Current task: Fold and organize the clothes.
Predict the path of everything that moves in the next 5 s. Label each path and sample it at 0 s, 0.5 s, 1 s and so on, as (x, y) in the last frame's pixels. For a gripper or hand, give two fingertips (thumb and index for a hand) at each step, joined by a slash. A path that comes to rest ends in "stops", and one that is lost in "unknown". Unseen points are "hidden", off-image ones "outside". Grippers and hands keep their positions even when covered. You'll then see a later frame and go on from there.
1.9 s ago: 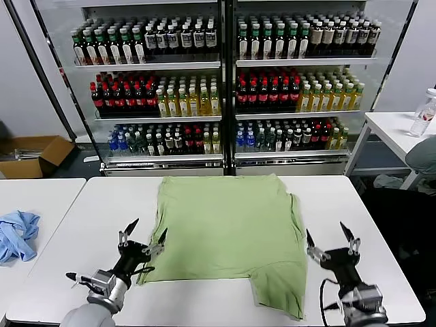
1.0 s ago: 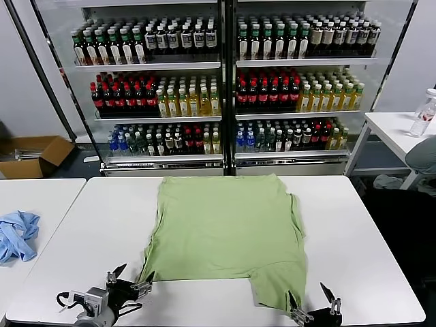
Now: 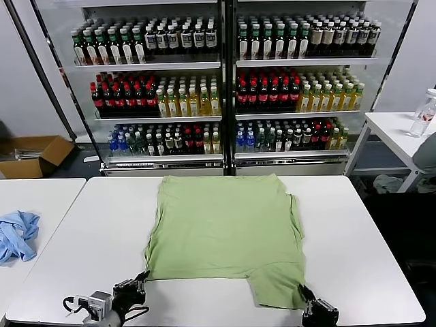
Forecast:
light green polo shirt: (228, 232) (228, 233) (228, 234) (228, 234) (228, 236) (226, 240) (226, 234) (228, 225) stops
robot's left gripper: (148, 270)/(150, 270) (148, 268)/(150, 269) (149, 266)/(150, 267) (151, 266)/(152, 266) (149, 265)/(151, 266) (135, 281)/(137, 282) (136, 244)/(138, 245) (156, 224)/(158, 225) (143, 224)/(155, 226) (138, 239)/(158, 242) (149, 244)/(154, 245)
robot's right gripper: (303, 286)/(300, 286) (307, 291)/(302, 292) (306, 291)/(288, 294) (294, 296)/(292, 296) (295, 300)/(294, 301) (298, 295)/(296, 296) (300, 247)/(299, 248) (297, 236)/(294, 237) (311, 246)/(292, 249) (308, 258)/(290, 260) (299, 264)/(296, 264)

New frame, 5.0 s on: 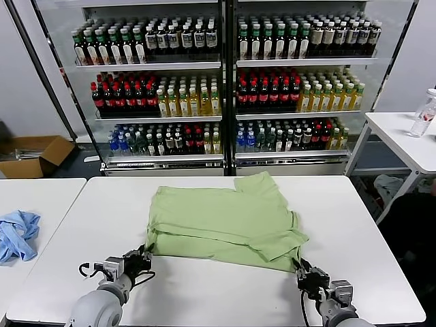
light green polo shirt: (228, 223) (225, 240) (224, 255) (224, 255) (224, 255) (224, 255) (224, 255) (224, 256) (222, 258) (219, 268) (219, 272)
human hand: outside (426, 215)/(432, 230) outside (424, 218)/(427, 226) (426, 234)/(432, 241) (426, 227)/(429, 234) (425, 221)/(427, 229) (426, 223)/(428, 230) stops
robot's left gripper: (149, 244)/(154, 245) (139, 266)/(141, 266) (127, 272)/(139, 275) (130, 227)/(156, 233) (135, 212)/(158, 215) (135, 212)/(157, 215) (141, 214)/(153, 216) (148, 214)/(149, 214) (142, 217)/(143, 218) (140, 234)/(142, 234) (139, 247)/(140, 247)
robot's right gripper: (299, 264)/(296, 264) (305, 283)/(303, 283) (321, 256)/(304, 260) (308, 204)/(282, 207) (286, 188)/(264, 189) (274, 188)/(253, 190) (265, 193)/(254, 193) (261, 190)/(259, 190) (277, 208)/(275, 208) (291, 238)/(289, 238) (294, 261)/(292, 261)

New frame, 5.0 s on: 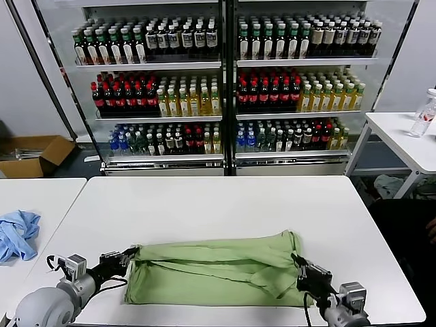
light green polo shirt: (219, 272) (219, 272) (219, 272) (219, 271) (219, 271) (188, 266) (176, 264) (192, 264) (195, 265) (195, 265) (183, 263)
robot's left gripper: (139, 247)/(140, 247) (131, 243)/(144, 248) (121, 254)/(149, 253) (130, 264)/(150, 259) (143, 261)/(148, 260) (108, 242)/(110, 242) (126, 237)/(128, 237) (194, 239)/(195, 239) (213, 231)/(224, 229) (153, 247)/(179, 245) (146, 257)/(166, 255)
robot's right gripper: (294, 261)/(292, 261) (312, 255)/(297, 257) (324, 250)/(293, 256) (325, 251)/(294, 256) (325, 250)/(294, 256) (329, 244)/(297, 250) (339, 236)/(305, 242) (342, 237)/(308, 242) (341, 234)/(307, 240) (338, 235)/(305, 241) (337, 236)/(304, 241)

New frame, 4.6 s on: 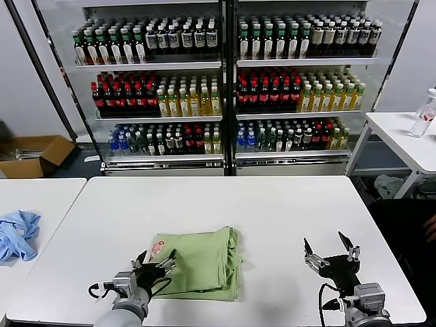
light green polo shirt: (195, 265) (180, 263) (164, 260) (133, 254) (161, 253) (213, 257) (220, 257) (227, 257) (231, 256) (245, 252) (248, 254)
human hand: (424, 225)/(426, 234) (424, 225)/(426, 234) (424, 225)/(426, 234) (424, 227)/(427, 235) (422, 229)/(427, 240) (422, 230)/(431, 245) stops
robot's left gripper: (148, 250)/(175, 248) (150, 258)/(166, 256) (152, 249)/(154, 248) (87, 217)/(90, 217) (199, 238)/(201, 238) (239, 219)/(243, 218) (186, 206)/(206, 208) (114, 192)/(143, 194) (101, 188)/(131, 190) (112, 190)/(142, 194) (133, 191)/(163, 200)
robot's right gripper: (338, 235)/(305, 241) (337, 237)/(304, 242) (338, 236)/(305, 241) (336, 232)/(303, 237) (334, 232)/(301, 238) (334, 231)/(302, 237) (319, 234)/(289, 239) (284, 243)/(261, 246) (268, 245)/(260, 245) (282, 232)/(280, 232) (308, 222)/(292, 225)

